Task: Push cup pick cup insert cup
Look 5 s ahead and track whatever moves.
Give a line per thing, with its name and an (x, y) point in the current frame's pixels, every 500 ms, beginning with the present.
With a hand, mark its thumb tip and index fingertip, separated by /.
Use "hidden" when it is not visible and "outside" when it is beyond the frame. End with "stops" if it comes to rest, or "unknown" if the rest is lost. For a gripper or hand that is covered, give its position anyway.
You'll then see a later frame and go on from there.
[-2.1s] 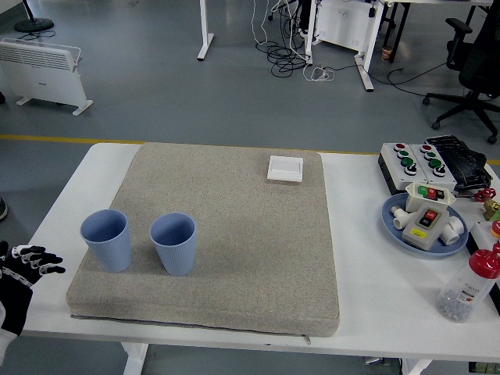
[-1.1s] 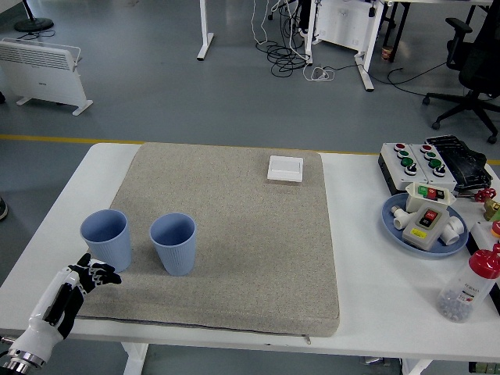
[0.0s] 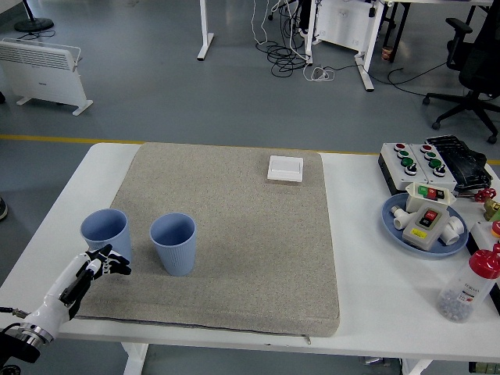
blue ribbed plastic cup: (107, 239) (106, 237) (108, 233) (110, 227) (111, 221) (114, 214) (116, 208) (117, 203) stops
black and white robot hand: (109, 246)/(128, 262) (110, 246)/(127, 262) (112, 243)/(129, 258) (115, 237)/(131, 253) (118, 229)/(133, 246) (122, 222)/(135, 238) (123, 213)/(137, 230) (126, 207)/(138, 223) (124, 201)/(137, 218) (119, 183)/(134, 201) (146, 158)/(156, 165)

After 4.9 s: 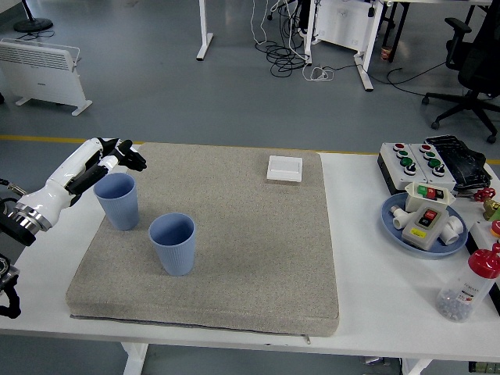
blue ribbed plastic cup: (174, 244) (174, 244) (174, 244) (174, 245) (172, 245) (168, 212) (138, 140) (116, 142) (109, 153) (104, 165) (106, 170)
black and white robot hand: (130, 142)/(145, 162) (193, 214)/(191, 180) (188, 251)/(195, 198) (184, 258)/(196, 214) (180, 260)/(195, 220) (177, 227)/(190, 185) (151, 154)/(158, 112) (130, 153)/(134, 115) (123, 163)/(126, 127) (118, 173)/(121, 139) (120, 176)/(122, 143)

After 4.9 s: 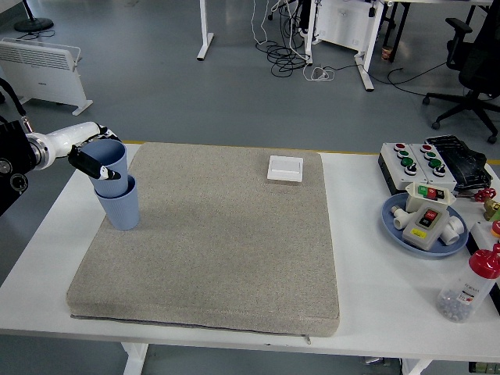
blue ribbed plastic cup: (105, 170) (107, 172) (116, 194) stops
black and white robot hand: (120, 177)/(123, 143) (122, 176)/(121, 143) (133, 171)/(120, 139) (138, 152)/(120, 109) (79, 41)/(94, 48) (19, 113)/(11, 102) (0, 195)/(2, 171) (0, 201)/(1, 174) (0, 203)/(0, 175) stops

